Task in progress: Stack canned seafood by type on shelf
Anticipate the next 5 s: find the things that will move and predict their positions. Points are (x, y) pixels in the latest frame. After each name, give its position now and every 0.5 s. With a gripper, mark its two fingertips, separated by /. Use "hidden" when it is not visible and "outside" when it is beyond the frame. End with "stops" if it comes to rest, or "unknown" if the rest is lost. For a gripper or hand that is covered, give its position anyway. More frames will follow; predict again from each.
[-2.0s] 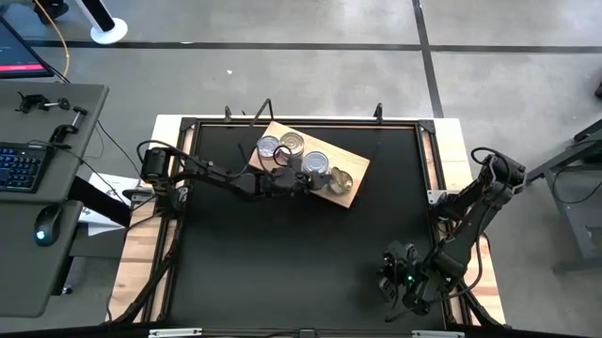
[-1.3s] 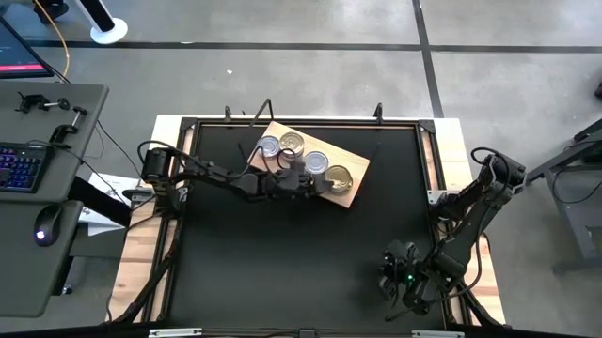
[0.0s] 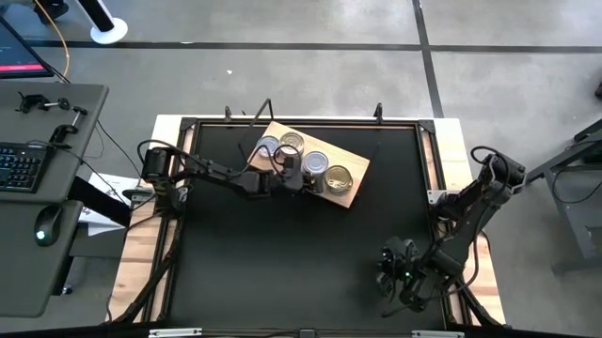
left gripper: (320, 188)/(317, 192) (325, 190)/(322, 195) (323, 196)/(319, 200) (323, 196)/(319, 201) (323, 191)/(320, 196) (318, 191)/(316, 195) (306, 192)/(304, 196) (265, 201)/(265, 203) (248, 201)/(248, 203) stops
right gripper: (377, 264)/(377, 267) (375, 262)/(375, 265) (376, 262)/(376, 265) (376, 262)/(376, 265) (376, 262)/(376, 265) (377, 261)/(377, 264) (376, 259)/(376, 262) (371, 251)/(371, 253) (378, 258)/(378, 261) (383, 237)/(383, 239) (380, 208)/(380, 210)

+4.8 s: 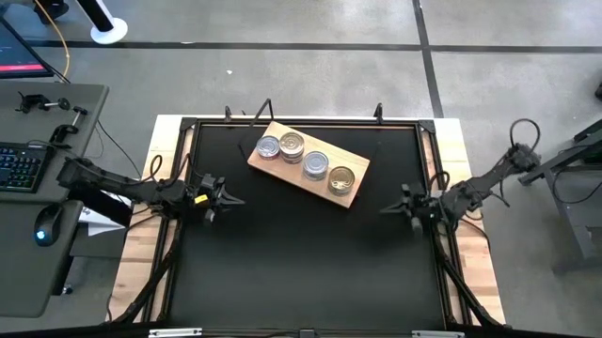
left gripper: (245, 202)/(245, 204) (245, 202)/(245, 204) (245, 202)/(245, 204) (245, 202)/(245, 204) (245, 202)/(245, 204) (238, 194)/(238, 195) stops

